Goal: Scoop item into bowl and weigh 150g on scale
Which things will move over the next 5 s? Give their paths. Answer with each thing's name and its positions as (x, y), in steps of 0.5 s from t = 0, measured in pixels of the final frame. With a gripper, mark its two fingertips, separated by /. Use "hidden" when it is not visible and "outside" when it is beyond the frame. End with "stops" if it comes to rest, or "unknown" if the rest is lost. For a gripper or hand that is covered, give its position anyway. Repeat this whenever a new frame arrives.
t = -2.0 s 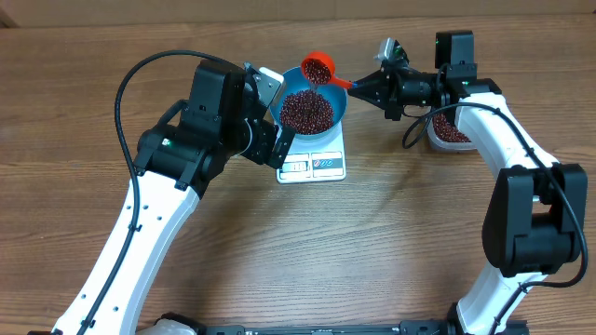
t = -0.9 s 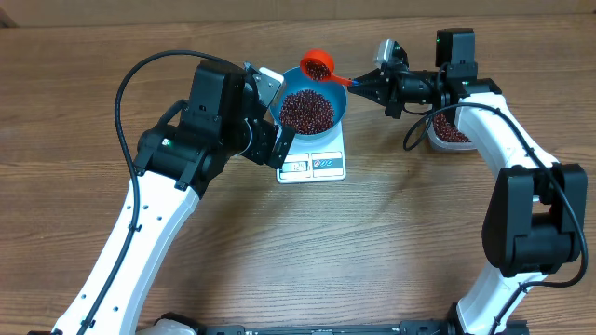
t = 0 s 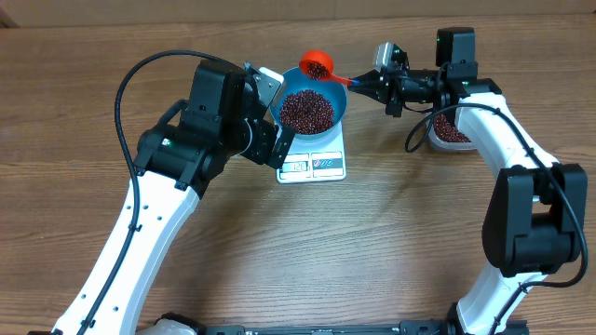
red scoop with blue handle: (326, 69) (326, 68) (326, 68) (326, 68) (325, 67) (325, 67) (351, 54) (437, 68) (485, 99) (478, 121) (467, 119)
robot's right gripper: (351, 83)/(351, 83) (351, 82)/(351, 82) (351, 82)/(351, 82) (351, 82)/(351, 82) (351, 82)/(351, 82) (351, 79)/(351, 79) (353, 79)/(353, 79) (460, 89)/(460, 89) (496, 122)/(496, 122) (482, 137)/(482, 137) (459, 137)/(459, 137)

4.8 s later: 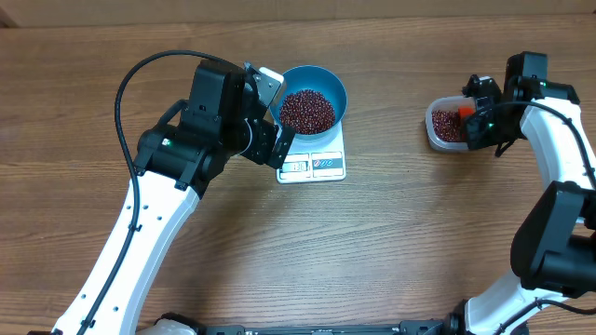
red scoop with blue handle: (468, 116) (464, 123) (461, 127) (466, 120) (472, 113) (434, 99) (368, 80) (326, 69) (321, 70) stops
robot's right gripper: (467, 138)/(467, 138) (459, 140)/(459, 140) (466, 141)/(466, 141) (487, 140)/(487, 140) (487, 135)/(487, 135) (447, 114)/(447, 114) (374, 88)/(374, 88) (341, 86)/(341, 86) stops

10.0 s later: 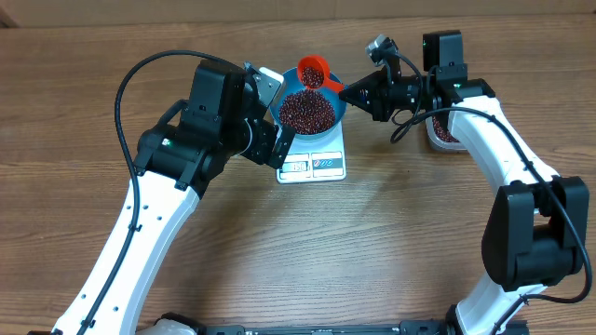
red scoop with blue handle: (322, 77) (318, 81) (385, 100) (452, 119) hidden hidden hidden (451, 97) (452, 99) (453, 117) (453, 136)
robot's right gripper: (343, 93)/(343, 93) (338, 96)/(338, 96) (432, 86)/(432, 86) (480, 129)/(480, 129) (477, 139)/(477, 139) (482, 134)/(482, 134) (473, 136)/(473, 136) (446, 109)/(446, 109) (461, 130)/(461, 130) (444, 146)/(460, 172) (441, 148)/(470, 184)

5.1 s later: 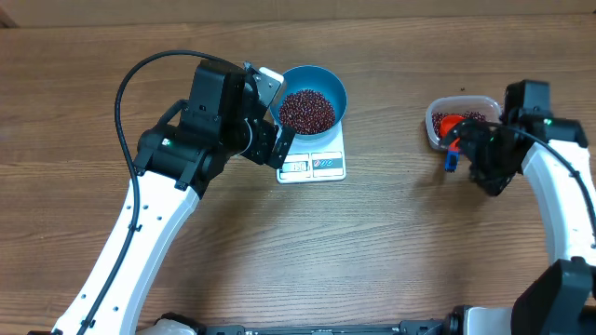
robot's right gripper: (442, 142)/(475, 175) (388, 146)/(434, 142) (382, 158)/(427, 148) (382, 158)/(427, 149) (382, 158)/(427, 148) (383, 145)/(429, 134) (392, 191)/(437, 173) (394, 206)/(437, 189) (401, 201)/(445, 188) stops

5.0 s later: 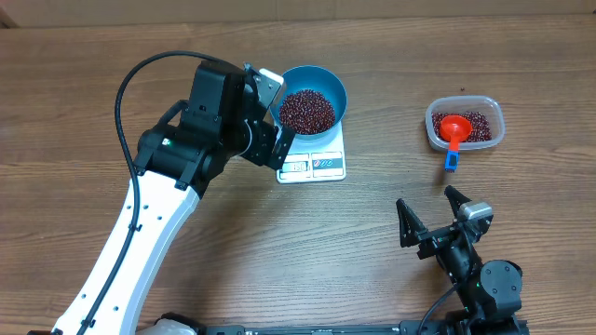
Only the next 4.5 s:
robot's left gripper: (247, 115)/(292, 137) (230, 127)/(280, 150) (195, 184)/(244, 193) (206, 203)/(248, 211) (207, 197)/(248, 206) stops

